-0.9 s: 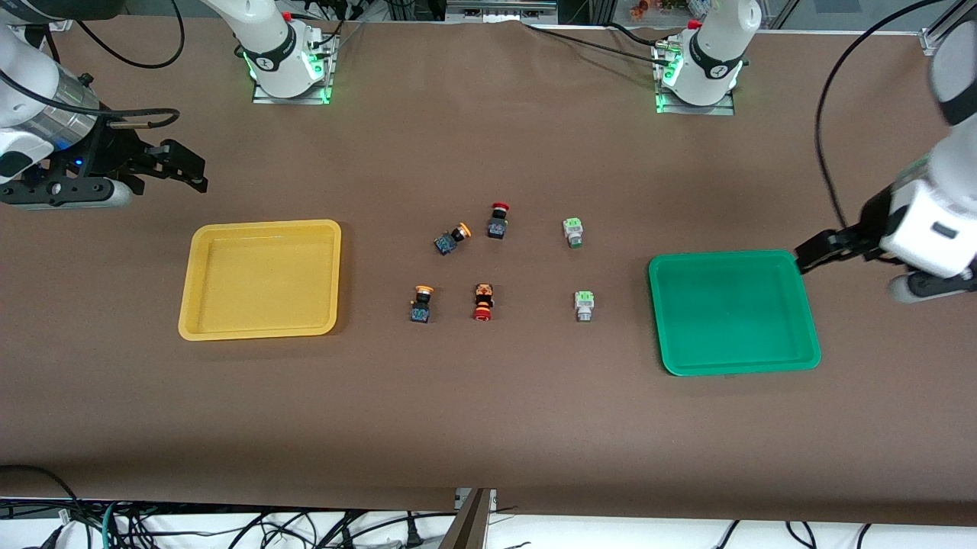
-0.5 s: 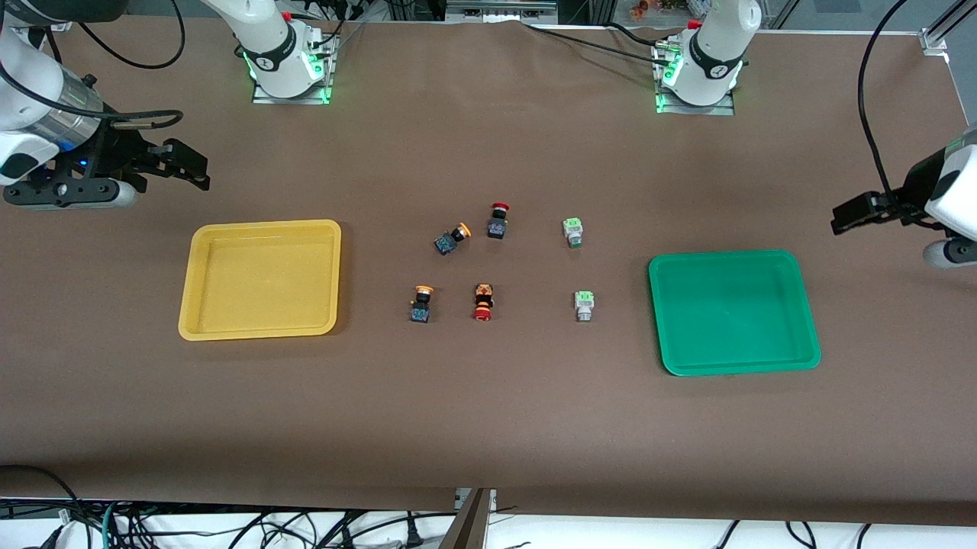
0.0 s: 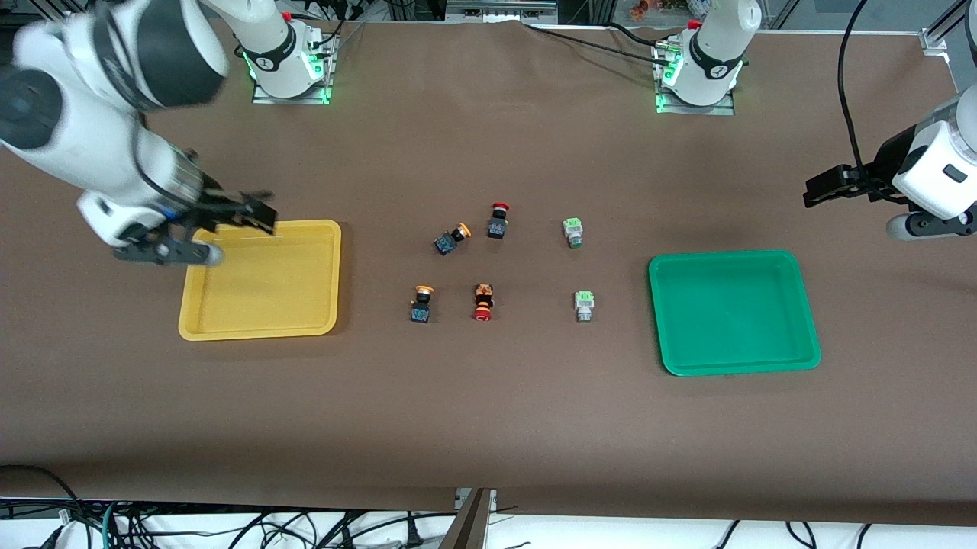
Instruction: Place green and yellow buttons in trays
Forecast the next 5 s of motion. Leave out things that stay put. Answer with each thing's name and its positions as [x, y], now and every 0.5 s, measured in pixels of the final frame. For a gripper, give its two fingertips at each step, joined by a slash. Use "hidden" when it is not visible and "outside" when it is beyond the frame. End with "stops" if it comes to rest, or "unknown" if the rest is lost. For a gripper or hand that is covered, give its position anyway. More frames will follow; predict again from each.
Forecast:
yellow button with black body: [421, 303] [421, 303] [421, 303] [402, 303] [325, 300] [289, 288] [258, 278] [258, 278] [258, 278] [258, 278] hidden
yellow button with black body: [452, 238] [452, 238] [452, 238] [452, 238] [452, 238] [452, 238] [452, 238] [452, 238] [452, 238] [417, 246] [317, 263]
green button with white body: [572, 232] [572, 232] [572, 232] [572, 232] [572, 232] hidden hidden hidden hidden hidden [752, 304]
robot's left gripper: [807, 201]/[866, 195] [794, 213]/[851, 208] [689, 241]/[740, 237] [602, 275]/[642, 266] [568, 255]/[607, 247] [563, 240]/[596, 231] [567, 235]/[581, 231] [569, 239]/[584, 234] [620, 269]/[637, 268] [732, 301]/[750, 302] [748, 303]/[764, 303]
robot's right gripper: [219, 227]/[271, 230] [356, 291]/[396, 303] [403, 297]/[438, 309] [401, 305]/[419, 309] [289, 297]/[309, 297] [242, 277]/[267, 276] [284, 259]/[320, 269] [395, 233]/[423, 254] [439, 226]/[462, 246] [415, 239]/[427, 248] [298, 257]/[315, 262]

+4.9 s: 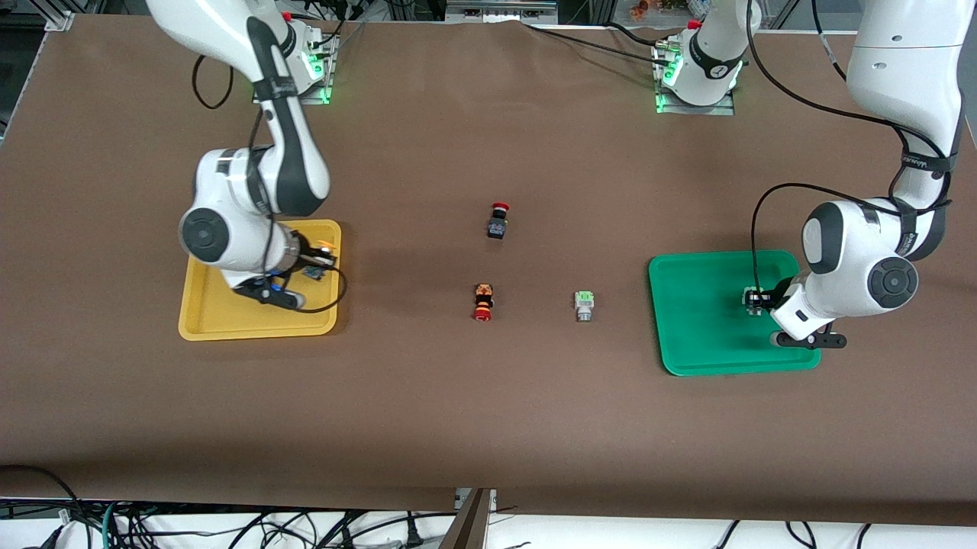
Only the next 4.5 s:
green button with white body: [583, 305] [583, 305] [583, 305] [583, 305] hidden hidden hidden hidden hidden [693, 314]
robot's left gripper: [749, 303]/[765, 304] [739, 309]/[772, 310] [648, 307]/[689, 307] [572, 304]/[613, 305] [559, 301]/[598, 300] [568, 300]/[586, 299] [633, 307]/[653, 309] [691, 302]/[710, 306] [682, 299]/[701, 303] [713, 300]/[762, 309]
robot's right gripper: [312, 254]/[328, 259] [286, 266]/[313, 271] [285, 261]/[325, 271] [238, 239]/[286, 247] [172, 181]/[225, 187] [152, 179]/[207, 184] [138, 179]/[194, 182] stops

